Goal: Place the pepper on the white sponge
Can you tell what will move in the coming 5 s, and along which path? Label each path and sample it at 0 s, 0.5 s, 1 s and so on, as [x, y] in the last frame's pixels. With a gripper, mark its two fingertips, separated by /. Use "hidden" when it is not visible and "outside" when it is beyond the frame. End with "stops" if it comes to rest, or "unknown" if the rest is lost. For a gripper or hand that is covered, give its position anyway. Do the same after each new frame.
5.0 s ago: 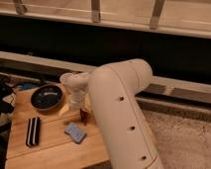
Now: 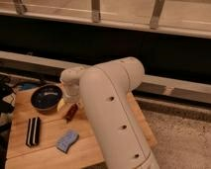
dark red pepper: [72, 113] [71, 113] [71, 113] [70, 114] [68, 114] [65, 112] [65, 115] [66, 121] [66, 128] [64, 132] [65, 134]
robot's right gripper: [61, 114]/[80, 109] [63, 112]/[79, 109] [61, 115]/[79, 110] [68, 113]/[74, 111] [68, 111]/[71, 110] [61, 106]/[65, 105] [63, 110]/[66, 109] [63, 116]/[66, 115] [62, 122]/[66, 120] [62, 127]/[65, 125] [62, 129]/[66, 128]

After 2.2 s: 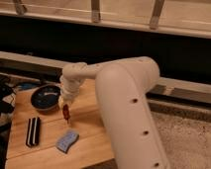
dark red pepper: [66, 113] [64, 111] [65, 118] [66, 124] [65, 129] [64, 132] [65, 135] [66, 137] [66, 139] [67, 140] [67, 141]
robot's right gripper: [65, 109]/[68, 108] [61, 106]/[64, 105] [62, 113]/[66, 112] [62, 118]/[66, 117] [62, 125]/[66, 123] [62, 127]/[66, 125] [62, 130]/[66, 129] [62, 134]/[66, 132] [63, 135]/[67, 133] [62, 137]/[68, 134] [56, 140]/[74, 132]

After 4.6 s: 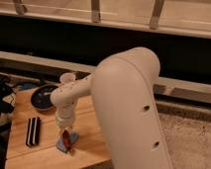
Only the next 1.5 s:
robot's right gripper: [61, 137]/[69, 134] [56, 141]/[75, 132] [57, 141]/[75, 133] [54, 142]/[79, 131]

